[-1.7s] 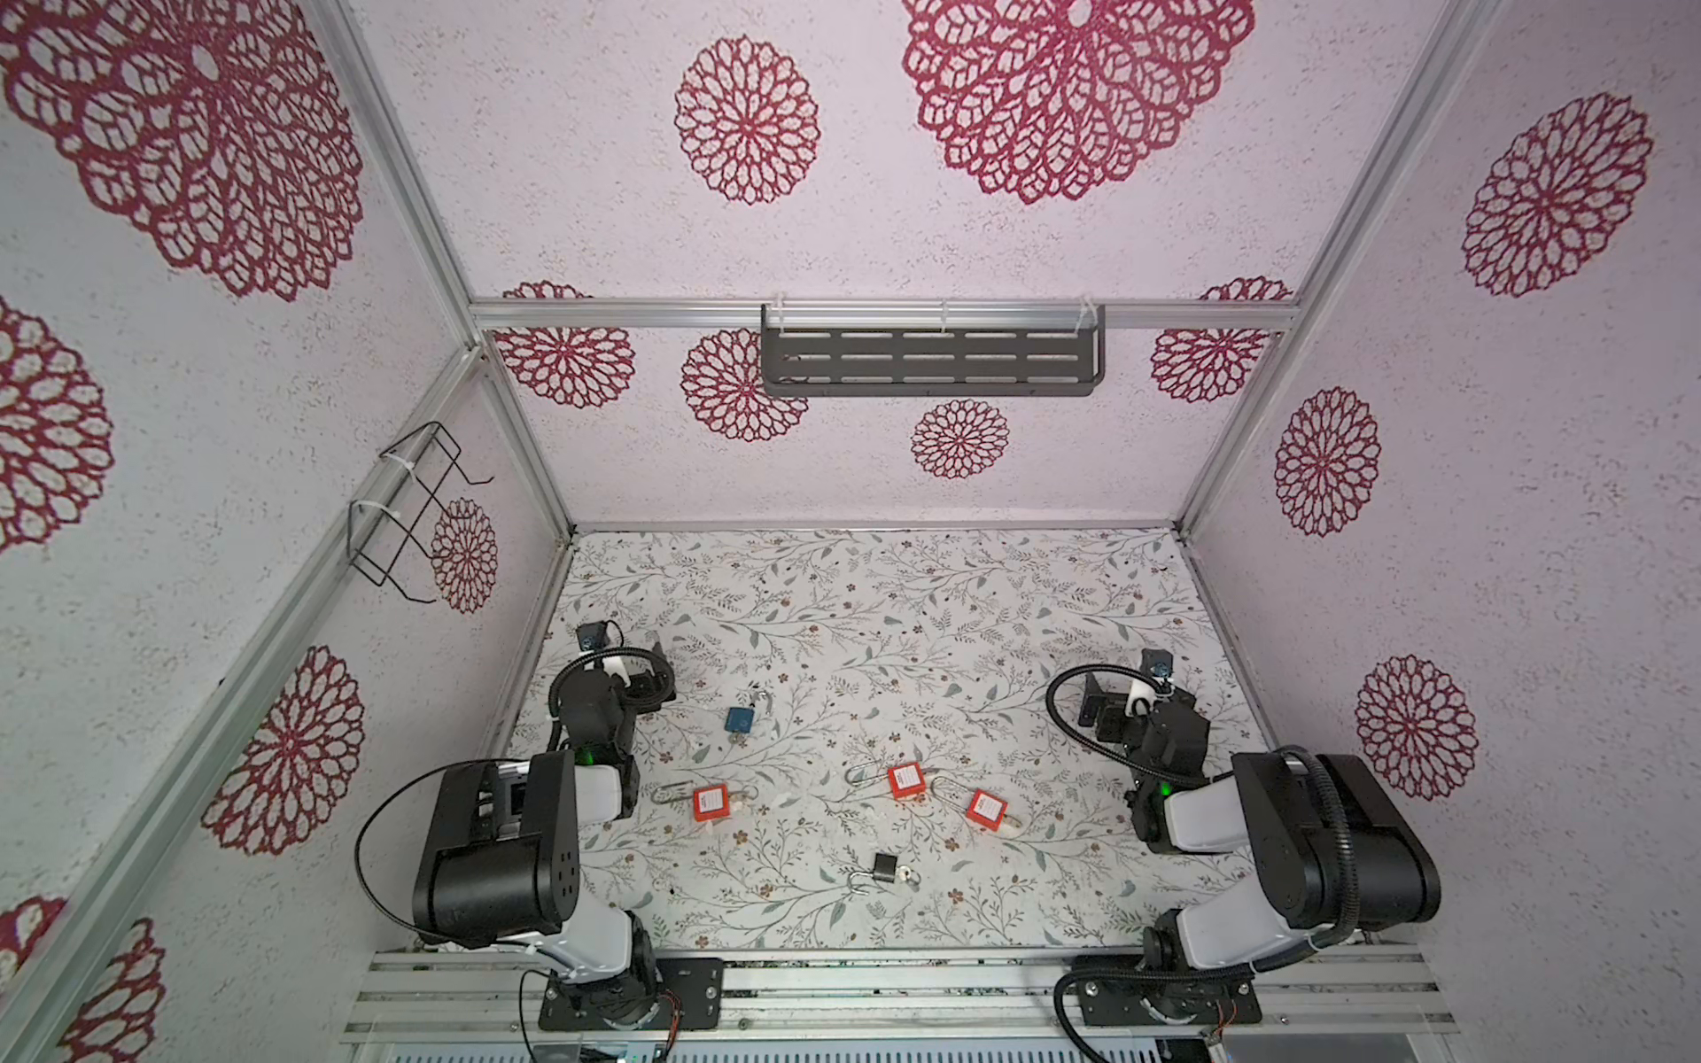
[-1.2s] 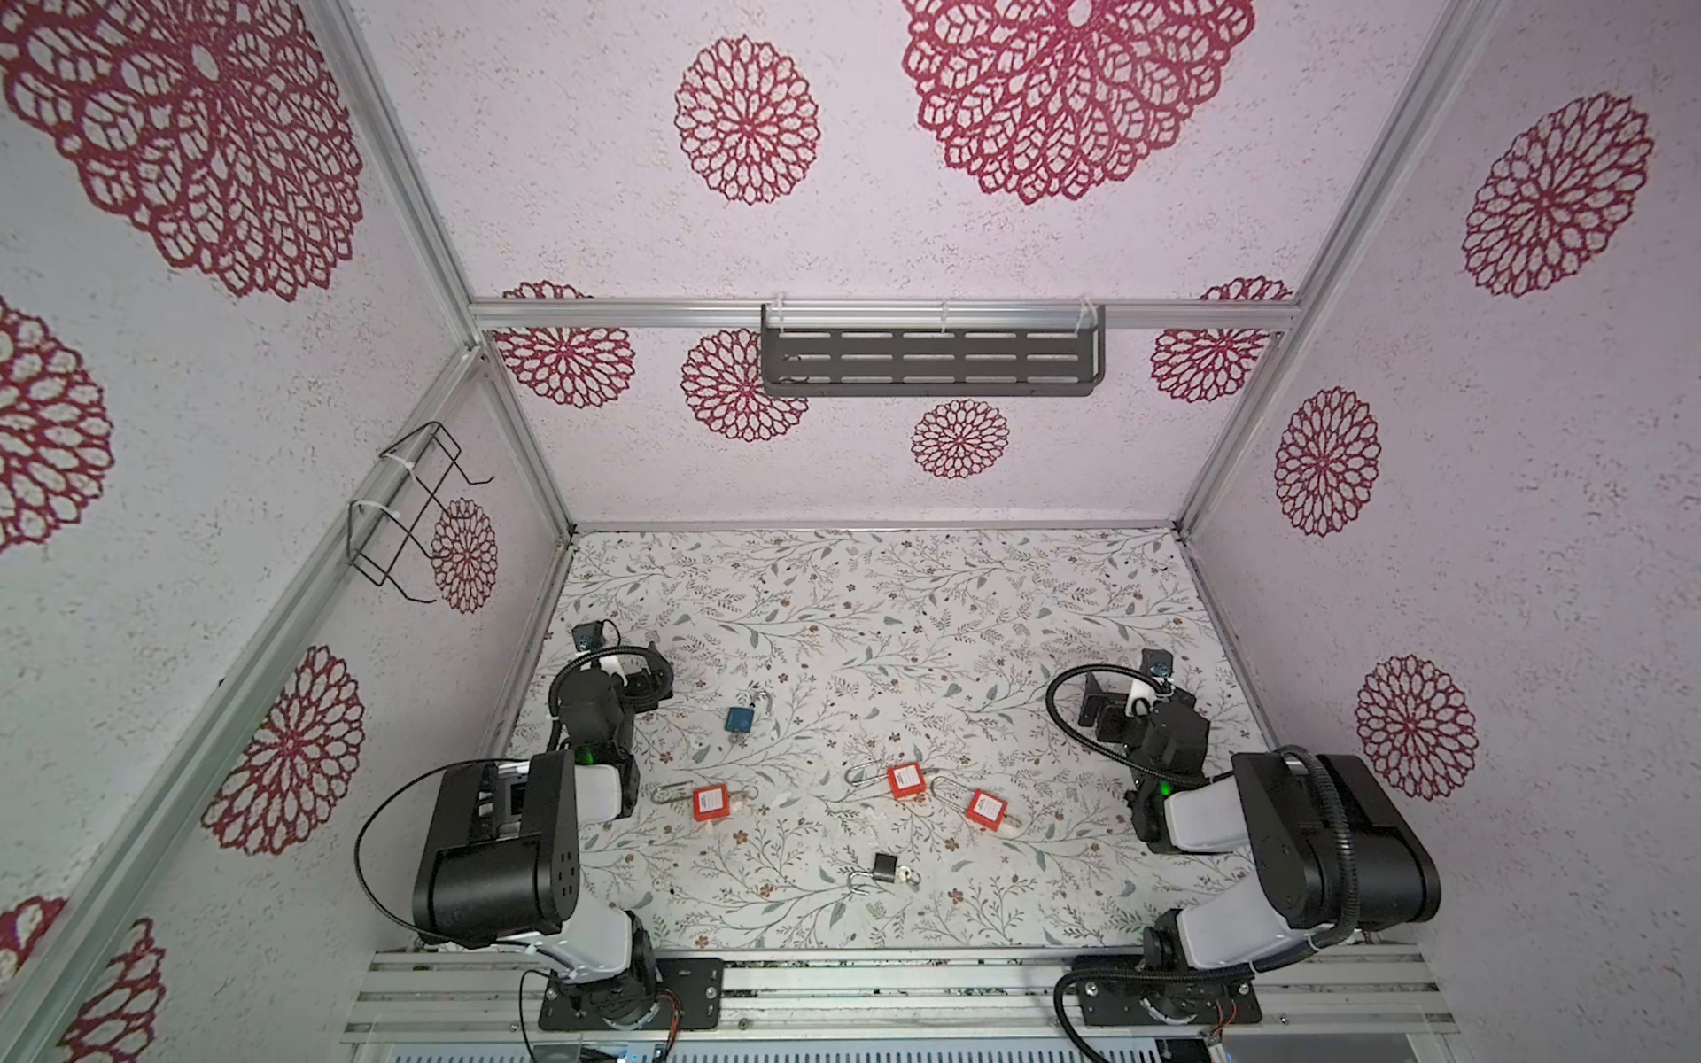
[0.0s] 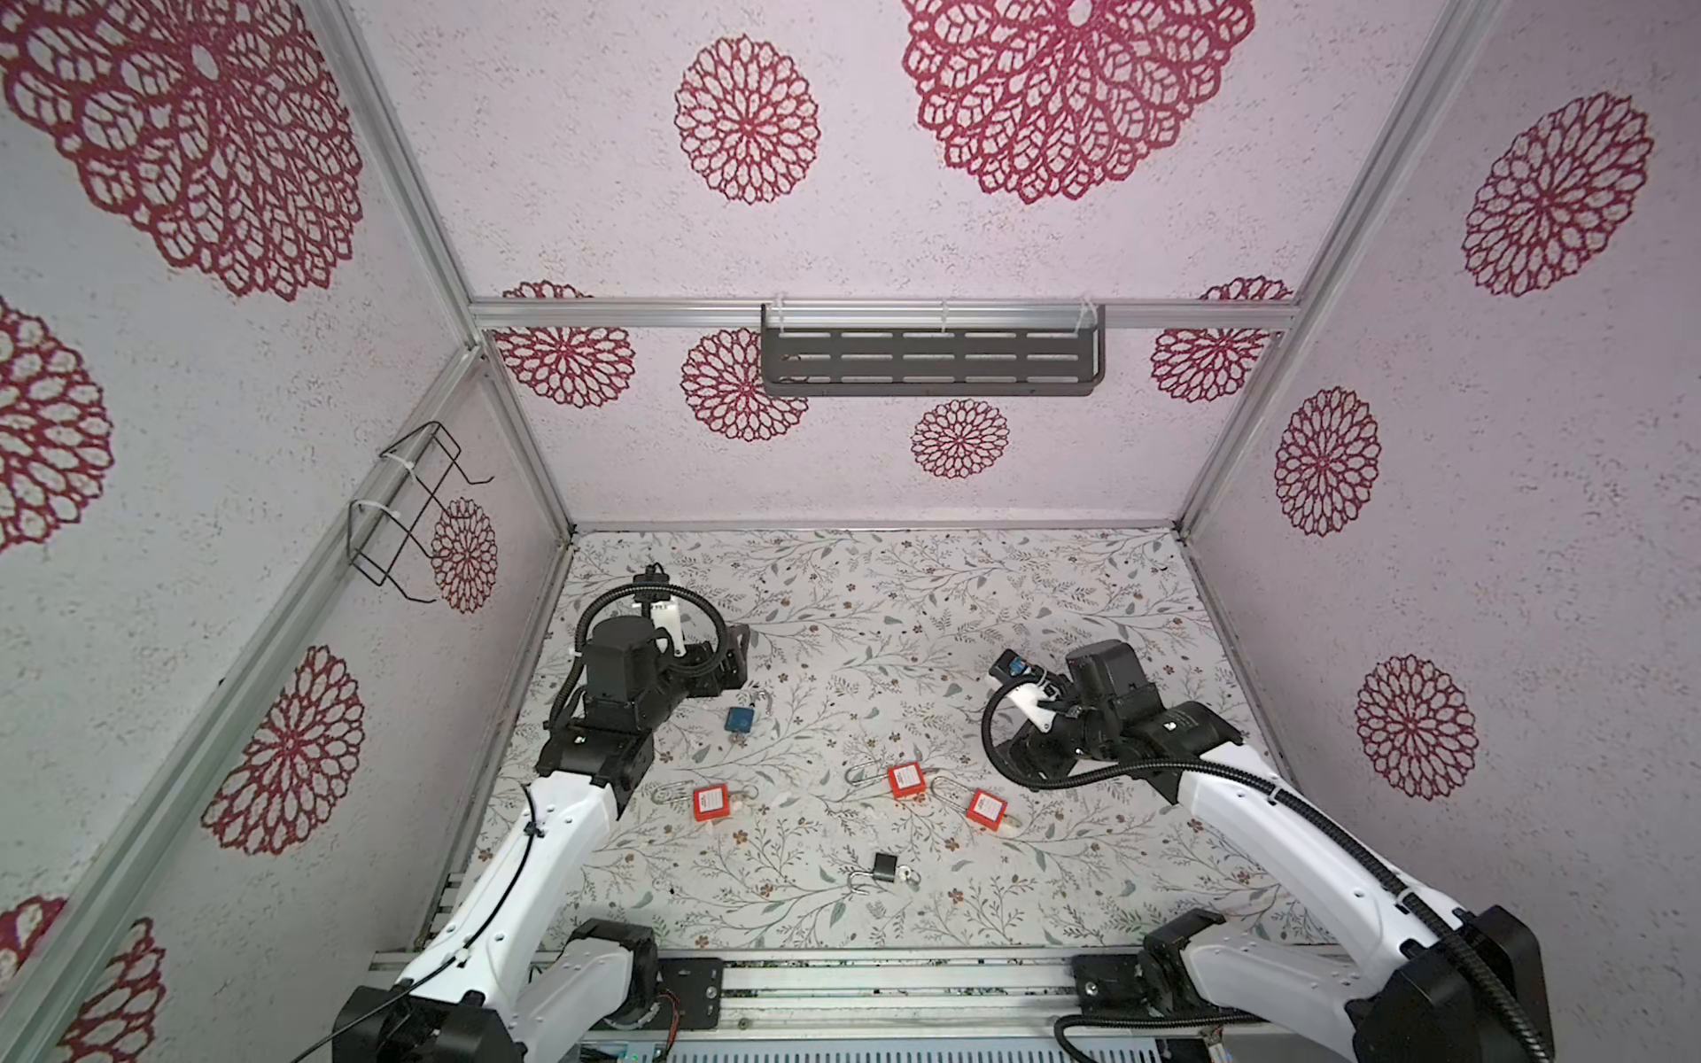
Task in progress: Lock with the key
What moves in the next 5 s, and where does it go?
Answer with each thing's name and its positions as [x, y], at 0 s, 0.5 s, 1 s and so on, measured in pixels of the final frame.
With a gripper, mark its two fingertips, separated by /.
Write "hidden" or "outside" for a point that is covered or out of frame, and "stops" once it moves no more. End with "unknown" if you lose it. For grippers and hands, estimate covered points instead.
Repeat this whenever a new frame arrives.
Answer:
red padlock: [986, 808] [986, 808] hidden hidden hidden hidden hidden hidden hidden [975, 712] [961, 715]
robot's left gripper: [685, 635]/[748, 631] [716, 632]/[781, 636] [714, 632]/[780, 638] [713, 637]/[779, 644] [714, 637]/[781, 645] [716, 636]/[782, 646] [717, 639]/[784, 649] [722, 638]/[789, 650] [723, 634]/[790, 646] [747, 625]/[809, 647] [828, 654]/[850, 676]
robot's right gripper: [993, 756]/[1029, 710] [992, 804]/[1015, 759] [979, 822]/[997, 775] [981, 826]/[998, 786] [979, 822]/[992, 791] [976, 816]/[987, 791] [977, 818]/[990, 787] [980, 822]/[993, 793] [991, 811]/[1001, 787] [980, 741]/[990, 716] [954, 724]/[961, 697]

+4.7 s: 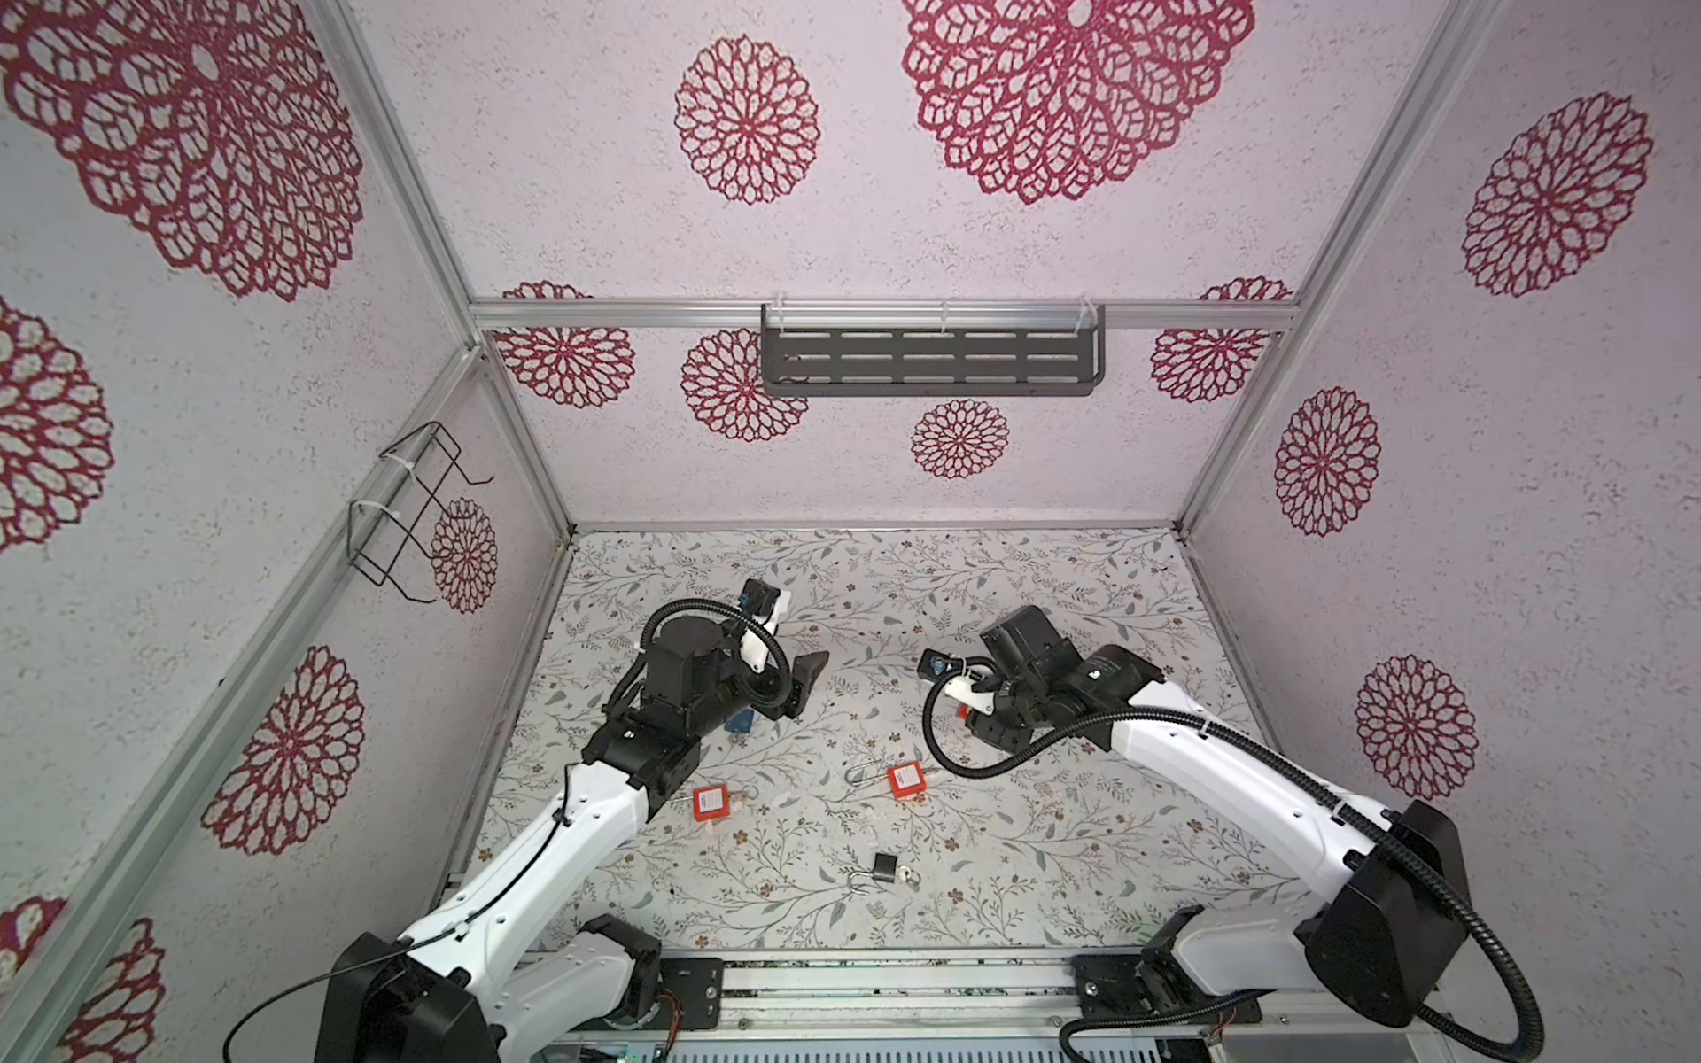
red padlock: [975, 712] [952, 718] hidden hidden hidden hidden hidden hidden [933, 696] [940, 700] [947, 705]
robot's left gripper: [779, 630]/[827, 657] [843, 658]/[863, 686] [852, 659]/[871, 692] [854, 664]/[871, 695] [863, 674]/[876, 701] [869, 683]/[878, 707] [876, 694]/[881, 708] [880, 704]/[881, 706] [885, 698]/[886, 701] [895, 691]/[896, 694] [899, 692]/[899, 695]
robot's right gripper: [971, 724]/[980, 698] [947, 728]/[953, 700] [933, 728]/[938, 699] [928, 734]/[932, 704] [927, 735]/[931, 705] [925, 737]/[929, 707] [924, 738]/[928, 708] [924, 738]/[928, 708] [947, 753]/[962, 685] [964, 733]/[983, 673] [956, 726]/[970, 680]

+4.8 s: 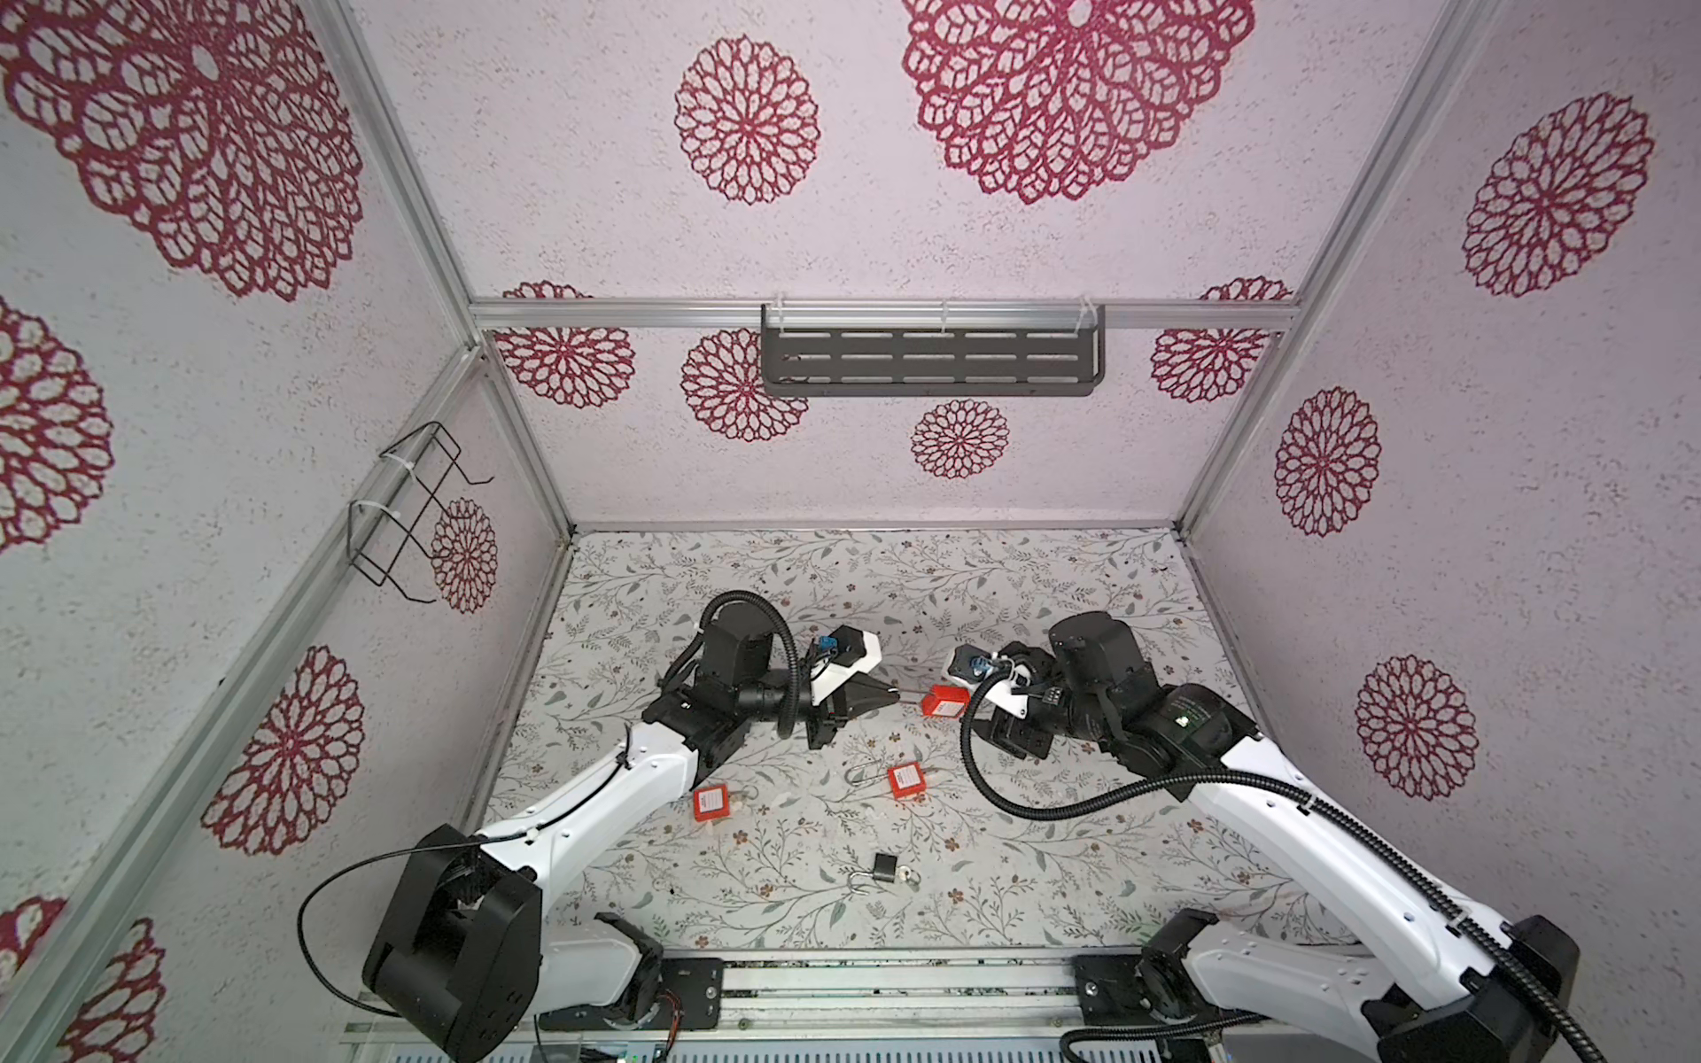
red padlock: [946, 702] [949, 710] [946, 715] [945, 721] [942, 724] [936, 715] [938, 686] [944, 662] [945, 666] stops
robot's left gripper: [896, 694]/[897, 697] [903, 700]/[904, 703] [905, 703]/[905, 706] [907, 713]/[908, 716] [912, 716]/[912, 719] [907, 708]/[907, 711] [900, 683]/[901, 686] [904, 660]/[905, 663] [905, 663]/[906, 666] [910, 669]/[910, 672] [913, 678]/[913, 681]
robot's right gripper: [963, 721]/[981, 670] [953, 725]/[963, 687] [949, 728]/[952, 711] [948, 742]/[950, 727] [941, 738]/[942, 722] [936, 728]/[936, 713] [937, 704]/[937, 672] [968, 690]/[976, 644] [992, 694]/[1000, 667] [981, 695]/[985, 675] [975, 696]/[978, 677]

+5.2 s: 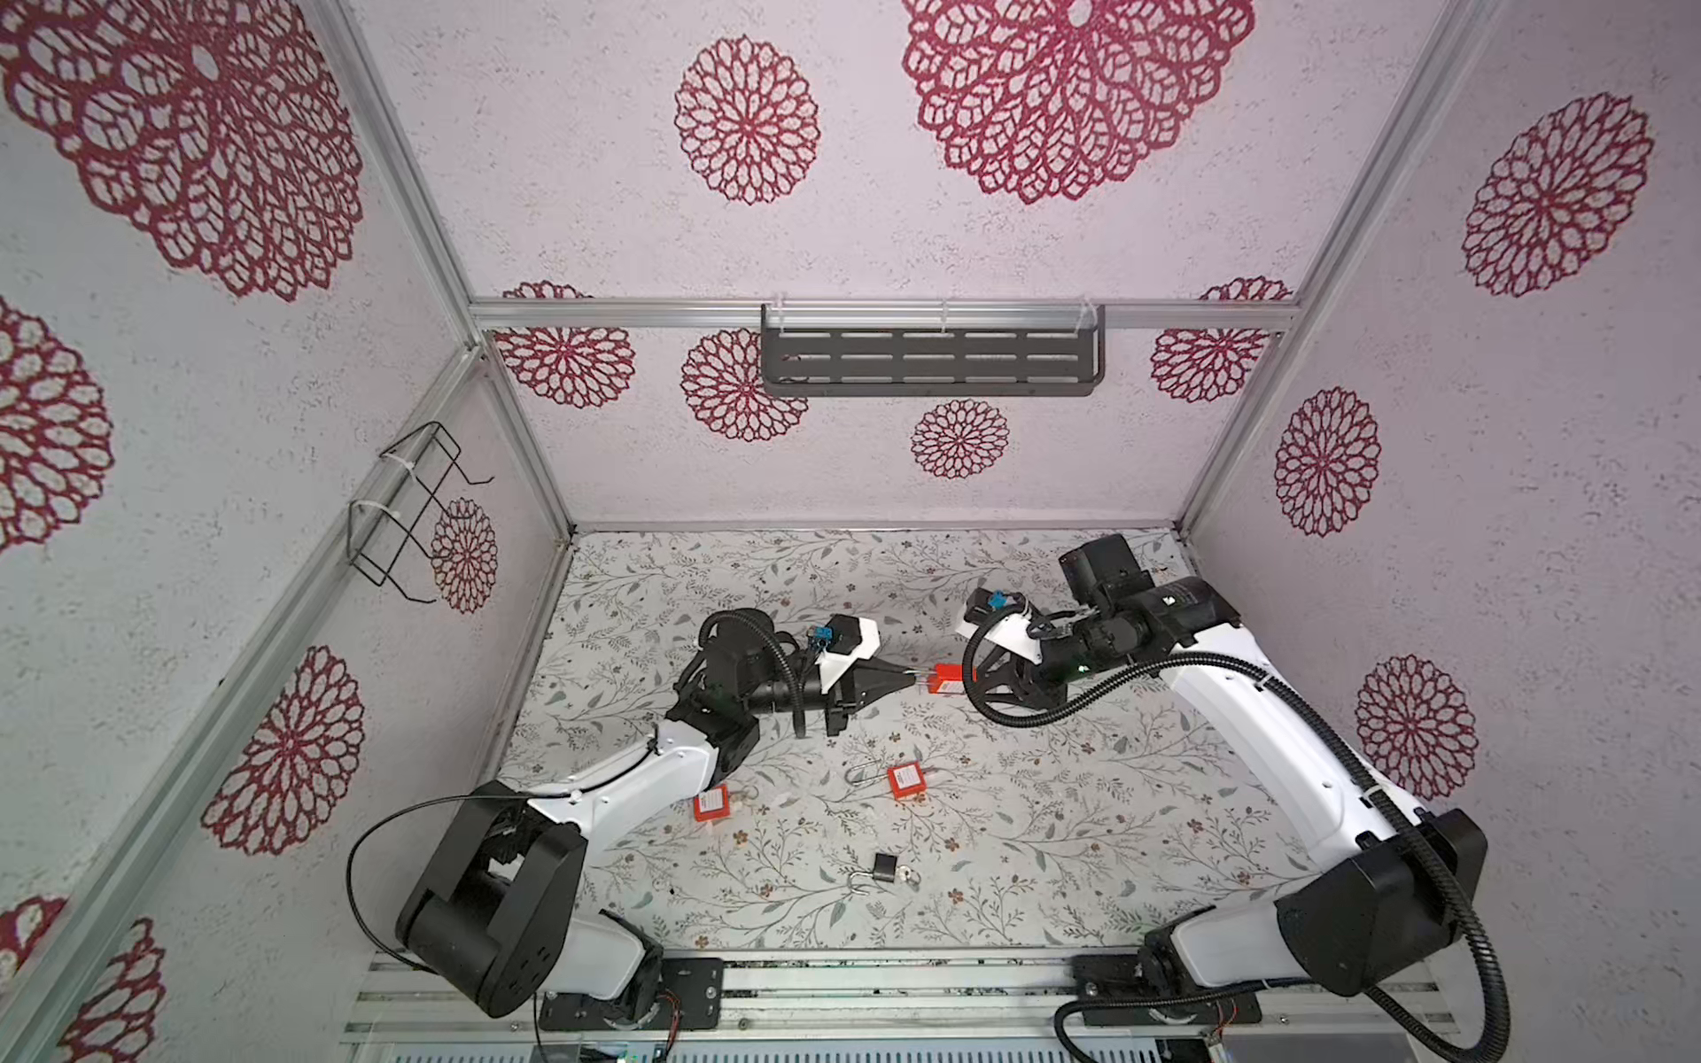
robot's right gripper: [975, 695]/[977, 678] [975, 694]/[978, 675] [979, 697]/[985, 667] [986, 684]/[996, 642] [1000, 716]/[1010, 680] [995, 714]/[1003, 687] [988, 704]/[992, 688] [982, 694]/[983, 689] [993, 701]/[998, 676] [993, 691]/[997, 668] [994, 695]/[994, 693]

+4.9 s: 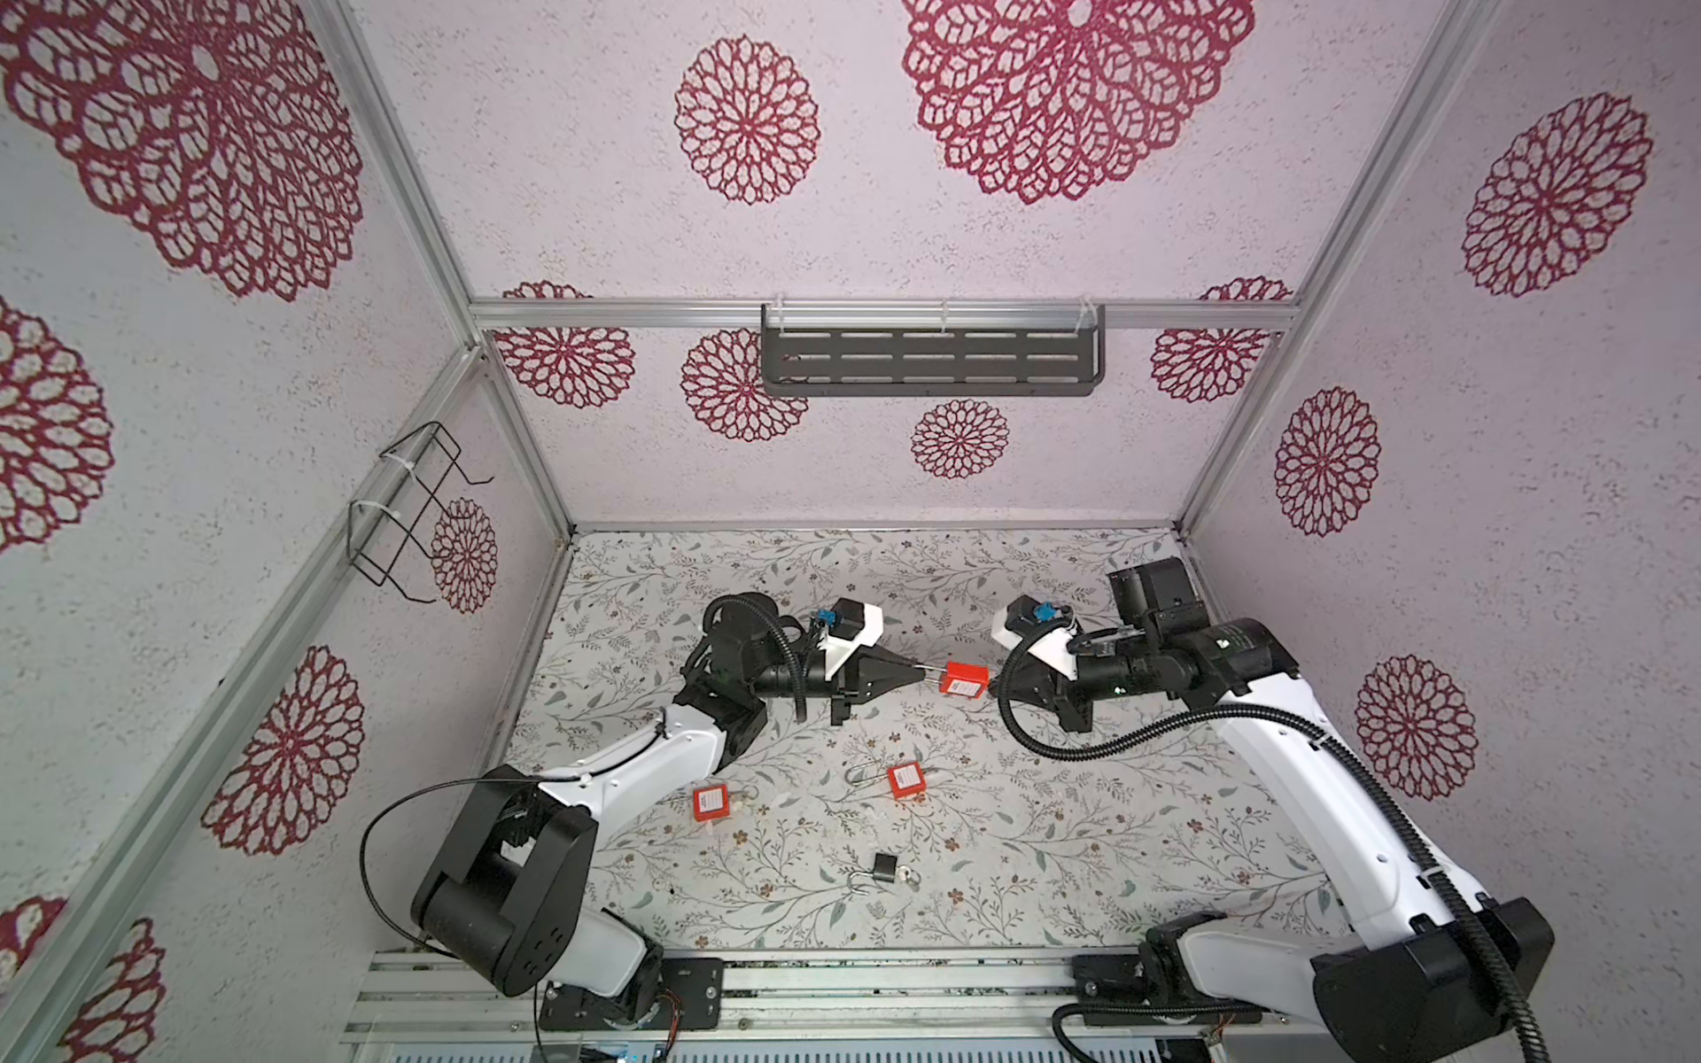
red padlock: [965, 680] [965, 691] [960, 680] [962, 663] [956, 661] [949, 662] [943, 662] [940, 656] [938, 647] stops
robot's left gripper: [923, 672]/[924, 674] [924, 675]/[925, 678] [916, 659]/[916, 662] [922, 638]/[922, 641] [914, 638]/[914, 641] [905, 641]/[905, 643] [899, 637]/[899, 640] [902, 635]/[902, 637] stops
robot's right gripper: [993, 690]/[993, 687] [995, 706]/[995, 704] [988, 694]/[988, 693] [992, 674]/[993, 673] [982, 677]/[982, 676] [974, 682]/[974, 681] [967, 679]/[967, 678] [977, 674]/[977, 673] [981, 670]/[981, 669] [983, 677]/[990, 650] [978, 660]/[983, 639]

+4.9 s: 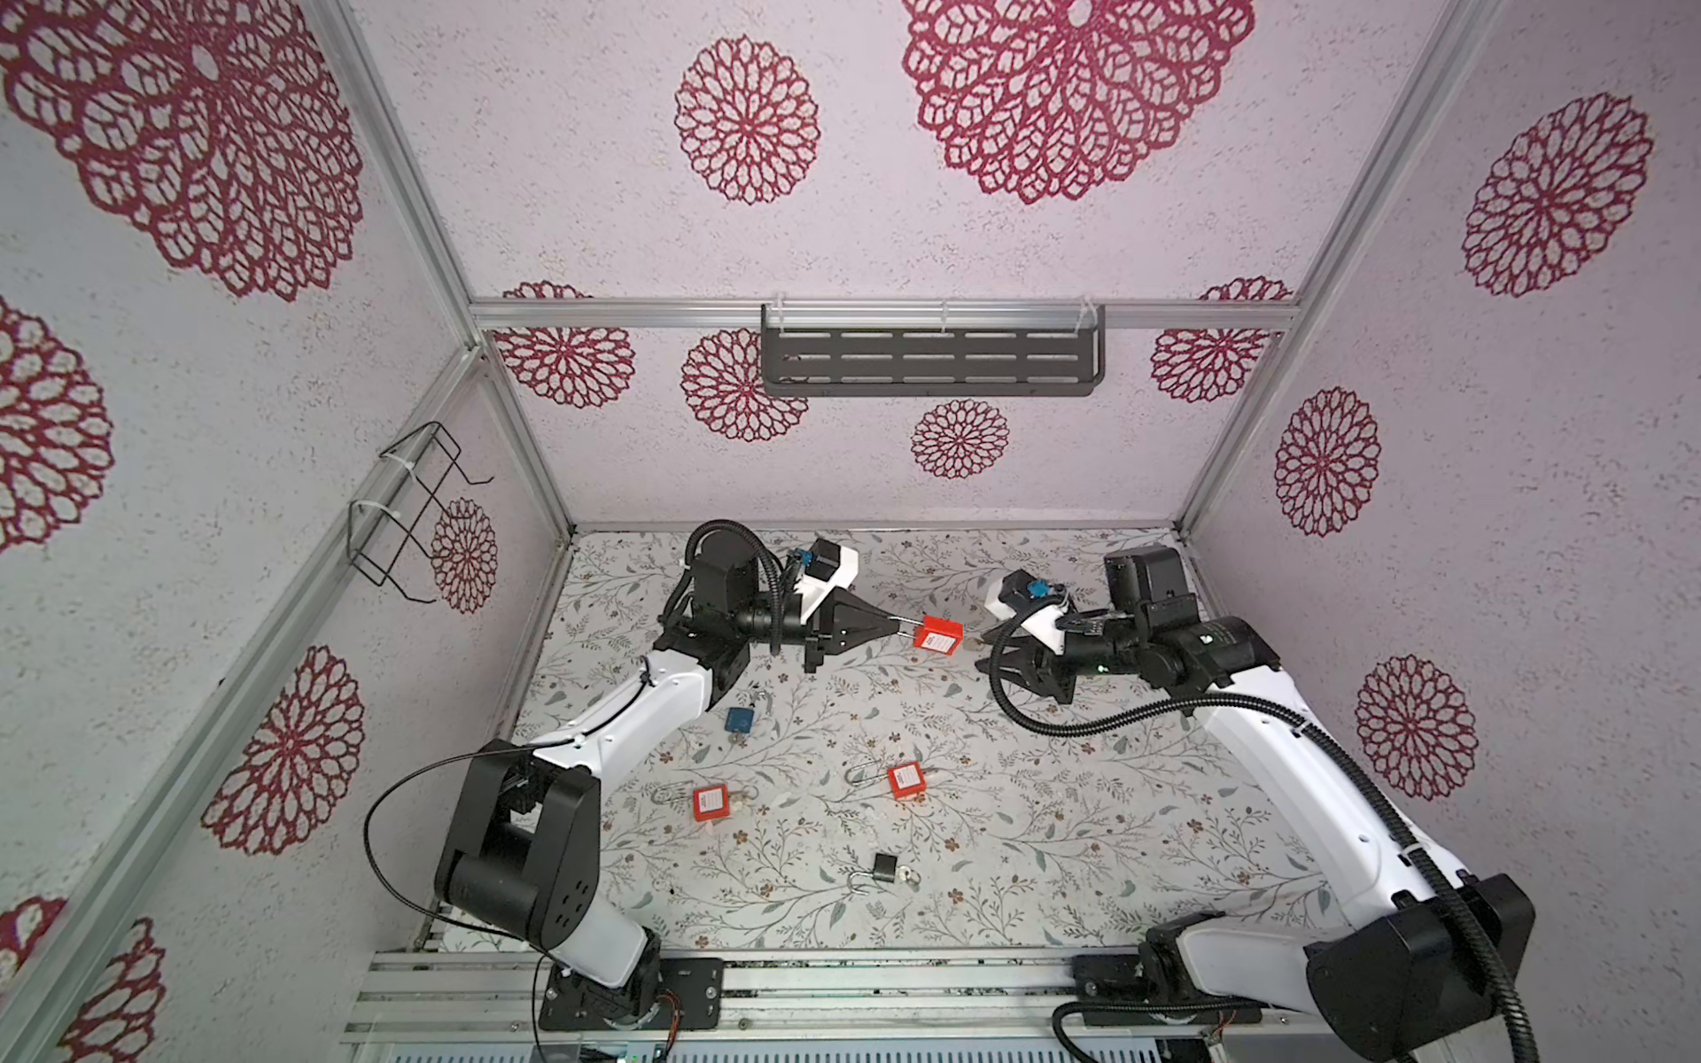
red padlock: [938, 635] [944, 632] [941, 637] [939, 648] [923, 640] [906, 645] [885, 687] [882, 717] [880, 712] stops
robot's left gripper: [897, 623]/[897, 626] [902, 619]/[902, 622] [902, 622]/[902, 625] [899, 634]/[899, 636] [888, 629]/[888, 632] [876, 624]/[876, 627] [869, 668]/[869, 671] [873, 695]/[873, 697] [876, 692]/[876, 694] [882, 672]/[883, 679] [888, 662]/[890, 671]
robot's right gripper: [979, 665]/[986, 640] [974, 655]/[977, 643] [975, 650]/[975, 649] [977, 662]/[977, 661] [989, 675]/[989, 674] [1015, 701]/[1016, 700] [1014, 689]/[1014, 689] [993, 698]/[994, 698] [971, 706]/[972, 706] [960, 712]/[961, 711] [954, 701]/[955, 701]

